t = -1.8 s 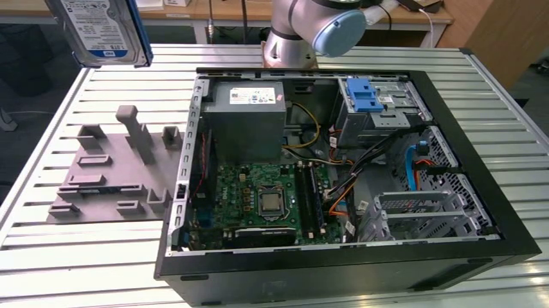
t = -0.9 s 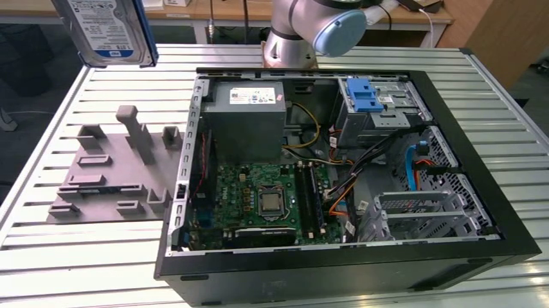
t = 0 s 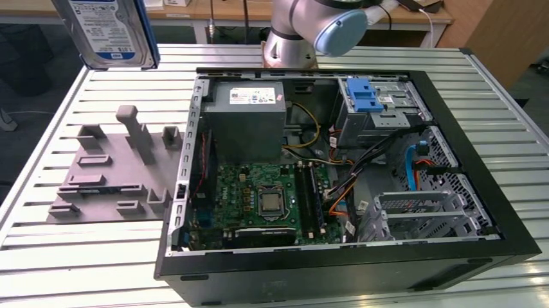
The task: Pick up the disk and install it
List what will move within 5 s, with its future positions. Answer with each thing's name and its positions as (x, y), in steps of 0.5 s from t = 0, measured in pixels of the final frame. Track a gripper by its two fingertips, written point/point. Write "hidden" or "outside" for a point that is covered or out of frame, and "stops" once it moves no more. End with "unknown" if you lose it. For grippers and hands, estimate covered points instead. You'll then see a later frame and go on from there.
hard disk in blue caddy: (109, 22) (111, 24) (114, 26) (119, 27) (124, 27) (130, 27) (136, 27) (138, 27) (138, 28) (137, 30) (135, 33)
gripper: outside outside outside/(69, 0) outside/(76, 1) outside/(83, 1) outside/(91, 2) outside/(98, 2) outside/(99, 2) outside/(100, 2) outside/(98, 4) outside/(96, 7)

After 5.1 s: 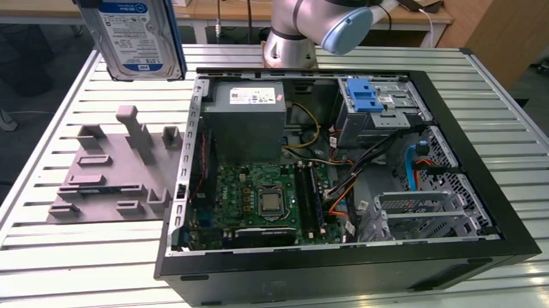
hard disk in blue caddy: (135, 33) (138, 36) (143, 37) (150, 38) (156, 38) (161, 39) (166, 39) (170, 40) (174, 40) stops
gripper: outside/(95, 8) outside/(97, 10) (110, 1)/(104, 12) (117, 2)/(112, 12) (124, 2)/(119, 13) (130, 3)/(125, 13) (136, 3)/(131, 14) (141, 4)/(137, 15) (146, 4)/(142, 15) stops

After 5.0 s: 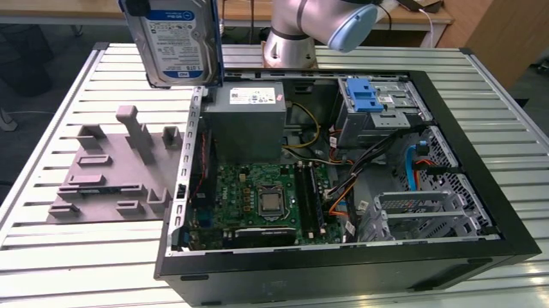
hard disk in blue caddy: (176, 40) (175, 44) (175, 46) (181, 47) (188, 47) (196, 48) (203, 48) (210, 49) (217, 49) (223, 50) (229, 50)
gripper: (147, 5)/(143, 16) (146, 8)/(141, 19) (146, 10)/(141, 22) (151, 11)/(147, 22) (160, 12)/(156, 23) (168, 13)/(164, 24) (176, 13)/(173, 25) (183, 14)/(181, 25) (190, 15)/(188, 26) (197, 15)/(195, 27) (204, 16)/(202, 27)

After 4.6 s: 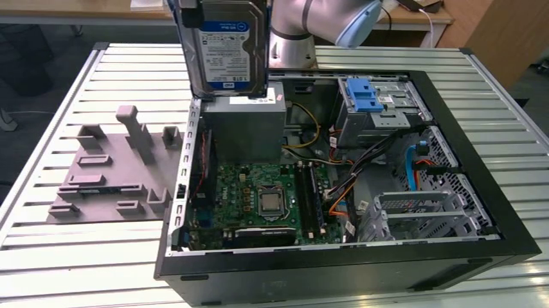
hard disk in blue caddy: (225, 50) (230, 50) (235, 50) (241, 51) (246, 51) (248, 53) (250, 54) (258, 55) (266, 55) (273, 56) (278, 56)
gripper: (198, 15)/(196, 27) (205, 16)/(203, 28) (212, 17)/(211, 28) (217, 17)/(216, 29) (220, 18)/(218, 30) (220, 21)/(219, 33) (224, 22)/(223, 34) (233, 23)/(232, 35) (240, 24)/(240, 36) (246, 24)/(246, 36) (252, 25)/(252, 37)

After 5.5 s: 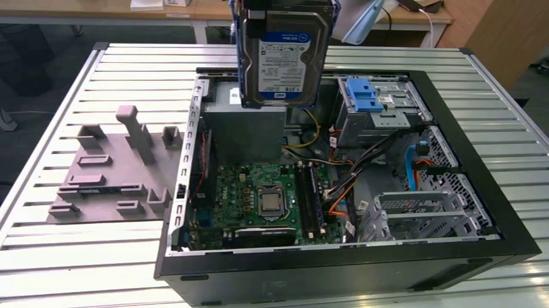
hard disk in blue caddy: (284, 56) (289, 56) (293, 57) (298, 57) (302, 57) (305, 57) (309, 57) (311, 57) (313, 57) (316, 58) (318, 58)
gripper: (257, 25)/(258, 37) (262, 26)/(262, 38) (266, 26)/(267, 38) (271, 27)/(272, 39) (275, 27)/(276, 39) (278, 27)/(279, 40) (282, 28)/(283, 40) (284, 28)/(285, 40) (287, 28)/(288, 40) (292, 28)/(293, 40) (295, 28)/(296, 40)

